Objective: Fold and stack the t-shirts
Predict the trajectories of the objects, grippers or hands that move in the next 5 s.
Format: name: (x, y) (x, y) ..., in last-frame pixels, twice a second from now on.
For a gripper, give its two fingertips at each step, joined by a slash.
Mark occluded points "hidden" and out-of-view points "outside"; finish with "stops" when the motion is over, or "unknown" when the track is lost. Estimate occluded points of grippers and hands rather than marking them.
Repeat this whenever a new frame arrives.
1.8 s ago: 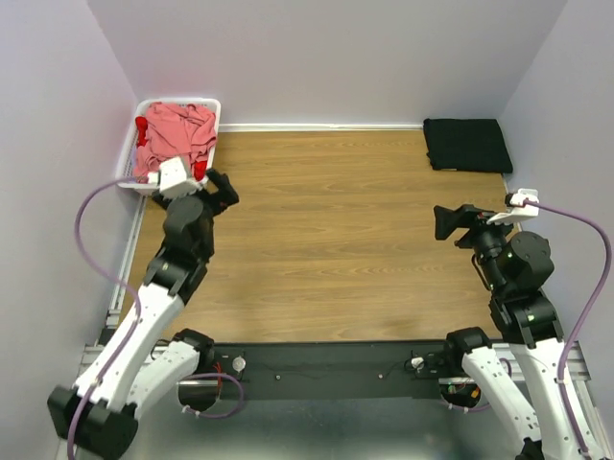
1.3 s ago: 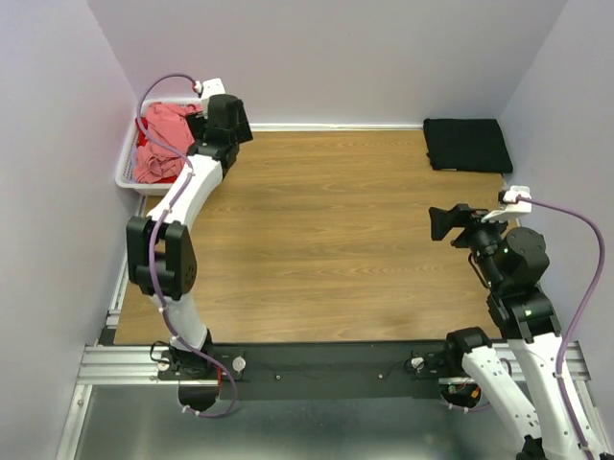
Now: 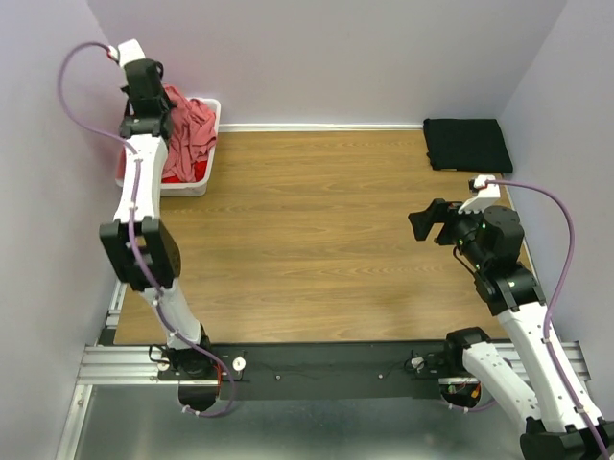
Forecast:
pink t-shirt: (172, 136) (226, 127) (277, 163) (267, 182) (295, 207) (324, 231) (339, 234) (353, 237) (367, 240) stops
robot's left gripper: (154, 99)/(154, 99) (227, 41)/(227, 41) (231, 72)/(231, 72) (355, 135)/(364, 140) (337, 144)/(356, 152) (240, 209)/(264, 207) (240, 222)/(263, 220) (250, 205)/(274, 205) (255, 213)/(277, 214) (247, 240)/(269, 240) (239, 244)/(260, 241)
robot's right gripper: (412, 214)/(441, 213) (409, 215)/(438, 213) (409, 216)/(438, 214) (412, 214)/(441, 213) (409, 210)/(439, 209) (375, 233)/(398, 233) (353, 240)/(374, 237) (378, 257)/(386, 257) (423, 246)/(429, 250) (356, 229)/(369, 228) (282, 251)/(290, 243)

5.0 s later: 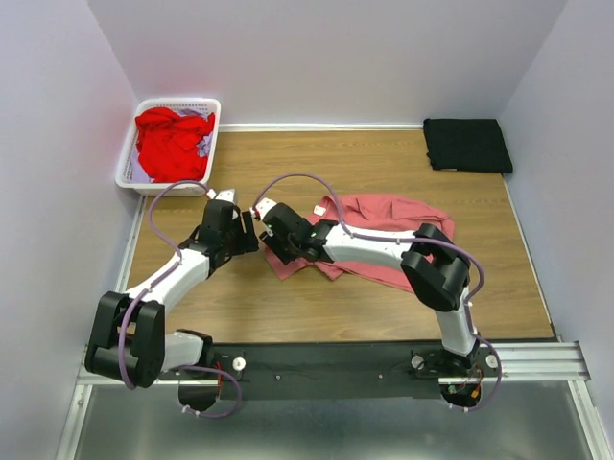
pink t-shirt: (371, 241) (371, 241) (372, 241) (376, 239) (382, 237) (403, 244) (405, 249) (402, 248) (388, 238) (368, 216) (352, 208)
robot's left gripper: (235, 243)/(256, 240) (228, 243)/(249, 239) (230, 242)/(251, 238) (237, 242)/(257, 238) (241, 242)/(261, 239) (274, 225)/(293, 226) (310, 248)/(326, 253) (326, 255)/(329, 256) (267, 206)/(267, 206) (254, 174)/(254, 174) (243, 163)/(243, 163)
robot's right gripper: (280, 252)/(288, 244) (284, 251)/(291, 243) (292, 239)/(292, 239) (390, 217)/(390, 217) (487, 209)/(487, 209) (523, 225)/(523, 225) (497, 222)/(497, 222) (488, 223)/(488, 223) (479, 224)/(479, 224) (476, 227)/(476, 227) (465, 205)/(465, 205)

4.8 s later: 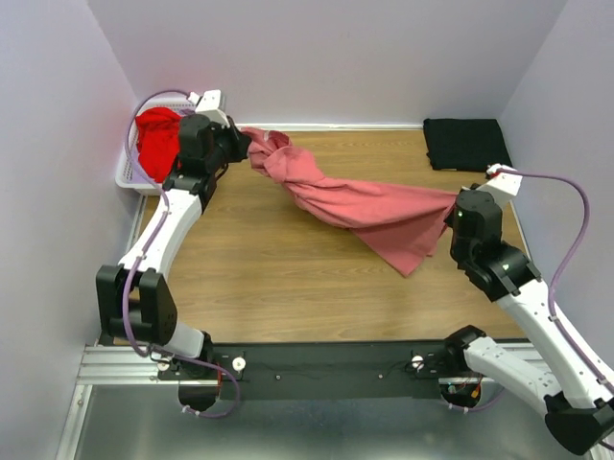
pink t-shirt: (359, 200) (341, 221) (337, 231) (337, 231) (350, 222) stops
robot's left gripper: (248, 138)/(248, 138) (232, 223)/(242, 219) (245, 203)/(263, 202) (274, 213)/(294, 219) (263, 229)/(284, 233) (254, 246)/(274, 246) (252, 248)/(269, 246) (263, 244)/(272, 243) (263, 245)/(269, 244) (260, 247)/(266, 246) (264, 250)/(270, 248)
robot's right gripper: (465, 199)/(465, 199) (439, 226)/(444, 227) (397, 243)/(410, 245) (410, 238)/(416, 240) (401, 196)/(407, 199) (403, 201)/(416, 207) (404, 221)/(421, 228) (405, 222)/(423, 229) (405, 228)/(423, 236) stops

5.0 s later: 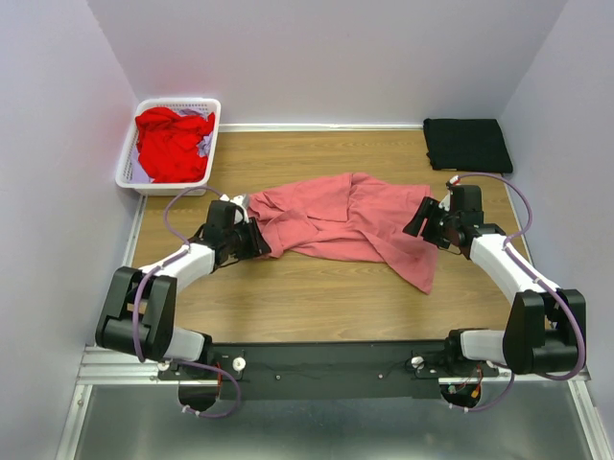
pink t-shirt: (350, 222) (347, 222) (342, 221) (330, 215) (327, 217) (327, 217) (327, 217) (325, 215) (321, 189) (313, 132) (310, 175)
robot's left gripper: (264, 250)/(270, 248) (264, 235)/(264, 235) (253, 222)/(253, 222) (227, 184)/(227, 184) (243, 194)/(243, 194) (244, 193)/(244, 193) (244, 194)/(244, 194) (244, 195)/(244, 195) (232, 136)/(232, 136) (140, 55)/(140, 55) (43, 60)/(43, 60)
robot's right gripper: (405, 229)/(423, 237) (405, 234)/(423, 242) (405, 257)/(419, 264) (408, 228)/(421, 235) (414, 245)/(428, 250) (404, 261)/(419, 264) (407, 258)/(421, 261) (415, 262)/(415, 262) (421, 190)/(421, 190) (486, 119)/(486, 119) (551, 122)/(551, 122)

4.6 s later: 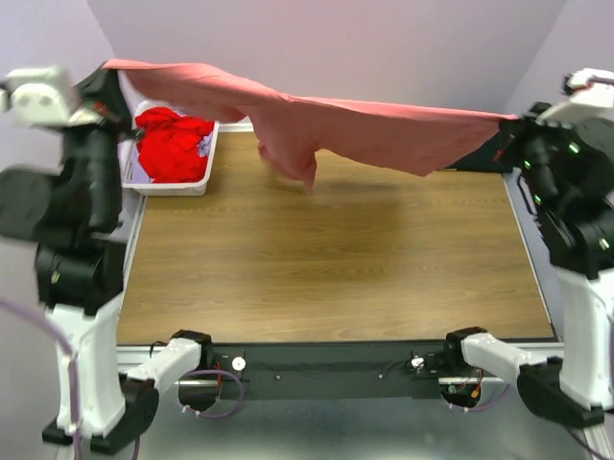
pink t-shirt: (312, 121) (310, 189) (318, 238) (339, 263) (339, 264) (341, 269) (342, 274) stops
robot's left gripper: (109, 59)/(109, 59) (65, 44)/(65, 44) (237, 92)/(237, 92) (266, 160)/(266, 160) (261, 164)/(261, 164) (250, 182)/(250, 182) (244, 202)/(244, 202) (246, 229)/(246, 229) (246, 228)/(246, 228) (252, 230)/(252, 230) (255, 233)/(255, 233)
robot's right gripper: (505, 120)/(505, 120) (539, 119)/(539, 119) (441, 163)/(441, 163) (427, 189)/(427, 189) (433, 190)/(433, 190) (446, 200)/(446, 200) (447, 218)/(447, 218) (441, 234)/(441, 234) (445, 232)/(445, 232) (443, 236)/(454, 237) (440, 232)/(456, 234)

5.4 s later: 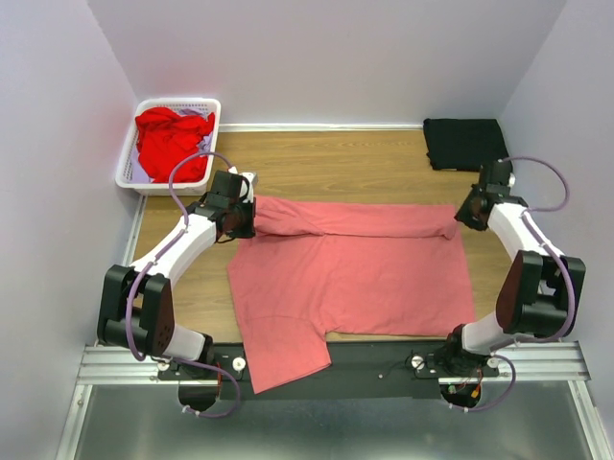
robot's left gripper: (255, 233)/(255, 233) (255, 233)/(255, 233) (256, 233)/(256, 233) (256, 233)/(256, 233) (257, 232)/(257, 232) (263, 241)/(263, 241) (266, 249)/(266, 249) (261, 251)/(261, 251) (261, 254)/(261, 254) (259, 269)/(266, 269) (248, 244)/(262, 243)
robot's right gripper: (458, 219)/(464, 223) (450, 235)/(454, 238) (450, 235)/(452, 237) (460, 233)/(460, 233) (456, 229)/(465, 236) (425, 213)/(436, 217) (401, 220)/(412, 223) (404, 221)/(415, 223) (403, 224)/(414, 227) (357, 221)/(367, 221) (306, 225)/(313, 223)

